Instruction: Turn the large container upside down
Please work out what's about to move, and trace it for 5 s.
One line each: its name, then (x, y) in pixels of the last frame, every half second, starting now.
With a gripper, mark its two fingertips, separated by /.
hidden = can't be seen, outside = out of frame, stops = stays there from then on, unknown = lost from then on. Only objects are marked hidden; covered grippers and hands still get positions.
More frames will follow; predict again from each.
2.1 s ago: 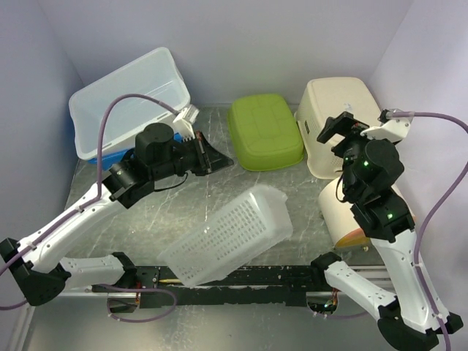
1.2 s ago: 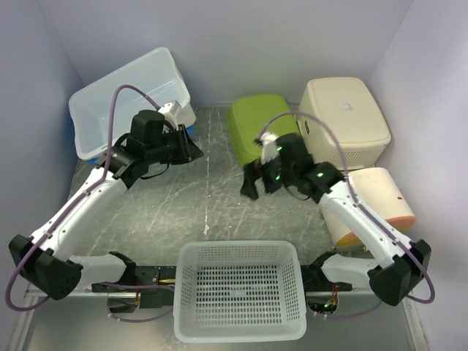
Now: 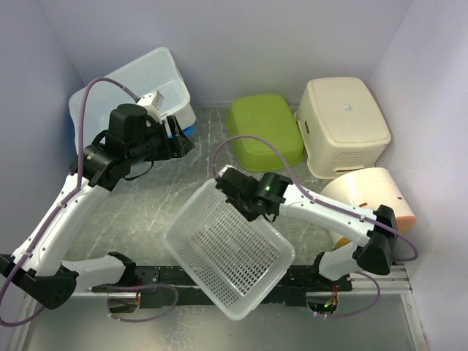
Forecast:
white perforated basket: (229, 249) (256, 195) (245, 188) (230, 202) (234, 209) (242, 218) (242, 218) (242, 218) (243, 218) (248, 215) (262, 212)
robot's left gripper: (174, 146)/(192, 144) (160, 144)/(178, 138) (134, 150)/(149, 140) (133, 149)/(147, 140) (130, 149)/(144, 140) (134, 147)/(149, 139) (186, 168)/(202, 169) (195, 176)/(211, 179) (202, 191)/(216, 193) (204, 207)/(220, 209) (222, 218)/(237, 220)
robot's right gripper: (250, 211)/(252, 209) (271, 164)/(274, 162) (244, 165)/(245, 164) (212, 189)/(213, 184) (202, 222)/(210, 205) (201, 248)/(214, 222) (241, 190)/(270, 184) (276, 196)/(300, 209) (267, 205)/(289, 219) (268, 185)/(292, 196) (275, 166)/(300, 176)

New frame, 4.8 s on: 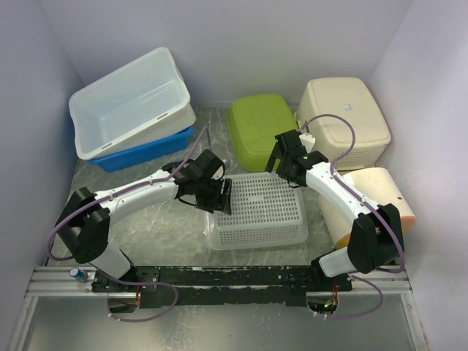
white perforated basket: (257, 211) (271, 214) (272, 214) (270, 213) (265, 215) (264, 215) (265, 214) (281, 213) (286, 212) stops
robot's left gripper: (215, 212)/(231, 214) (236, 227)/(251, 231) (231, 182)/(248, 187) (233, 182)/(247, 188) (226, 218)/(238, 225) (238, 229)/(250, 236) (218, 197)/(234, 199) (255, 207)/(269, 212) (194, 140)/(216, 146) (129, 110)/(156, 120) (134, 121)/(154, 130)
robot's right gripper: (271, 169)/(295, 179) (271, 163)/(296, 173) (286, 170)/(312, 183) (287, 203)/(310, 219) (281, 202)/(304, 217) (279, 187)/(302, 201) (292, 159)/(319, 172) (293, 153)/(320, 164) (290, 146)/(318, 157) (279, 145)/(306, 154) (271, 146)/(297, 153)

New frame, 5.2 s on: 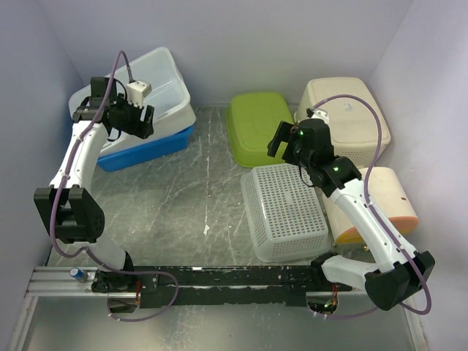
large white tub: (132, 108) (135, 109) (142, 119) (147, 126) (145, 123) (171, 123) (202, 139) (214, 172) (213, 182) (203, 188) (198, 192)
blue plastic tub: (135, 130) (138, 132) (147, 141) (153, 150) (152, 157) (152, 159) (152, 159) (149, 158) stops
robot's left gripper: (136, 124)/(153, 132) (145, 121)/(151, 125) (166, 136)/(172, 140) (163, 148)/(177, 154) (162, 129)/(167, 132) (162, 98)/(168, 99) (186, 111)/(188, 110) (187, 148)/(188, 145) (176, 162)/(179, 158) (133, 176)/(156, 160) (92, 141)/(120, 135)
robot's right gripper: (270, 144)/(297, 152) (270, 144)/(297, 152) (270, 144)/(296, 152) (268, 145)/(295, 153) (268, 145)/(294, 153) (270, 144)/(296, 153) (285, 139)/(312, 150) (294, 136)/(321, 149) (289, 138)/(316, 149) (277, 140)/(304, 149) (273, 140)/(300, 149)

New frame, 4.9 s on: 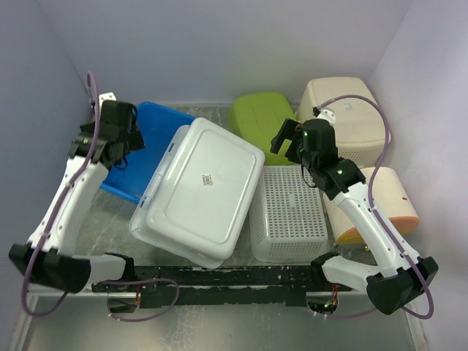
large white tub: (198, 192) (198, 192) (198, 192) (196, 195) (186, 200) stops
blue plastic tub: (148, 156) (148, 156) (146, 152) (139, 118) (92, 96) (121, 101) (136, 113) (164, 117) (166, 125) stops
robot's left gripper: (102, 151)/(131, 142) (100, 139)/(125, 142) (105, 145)/(112, 146) (88, 106)/(93, 108) (70, 82)/(75, 84) (102, 85)/(105, 89) (130, 97)/(133, 101) (172, 104)/(176, 109) (193, 129)/(206, 138) (199, 134)/(215, 140) (135, 113)/(153, 110)
robot's right gripper: (274, 140)/(300, 149) (273, 141)/(299, 149) (270, 137)/(296, 146) (268, 136)/(294, 145) (266, 137)/(293, 145) (250, 128)/(275, 136) (221, 103)/(238, 117) (237, 76)/(250, 93) (256, 75)/(266, 94) (252, 88)/(264, 106) (221, 106)/(238, 119)

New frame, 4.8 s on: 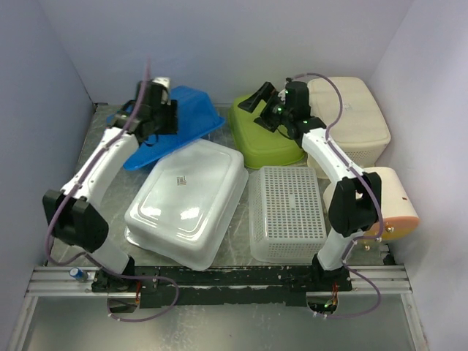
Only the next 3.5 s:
blue plastic tub: (165, 127) (165, 126) (157, 130) (147, 129) (136, 134) (132, 137) stops
robot's left gripper: (160, 126)/(177, 127) (112, 113)/(128, 108) (120, 136)/(135, 132) (145, 127)/(162, 126) (155, 135)/(171, 134) (151, 134)/(166, 133) (158, 135)/(181, 138) (149, 154)/(173, 156)
robot's right gripper: (239, 105)/(254, 120) (208, 114)/(225, 124) (200, 115)/(211, 122) (180, 127)/(196, 134) (202, 129)/(221, 135) (212, 140)/(232, 144) (242, 122)/(269, 126) (290, 126)/(318, 137)

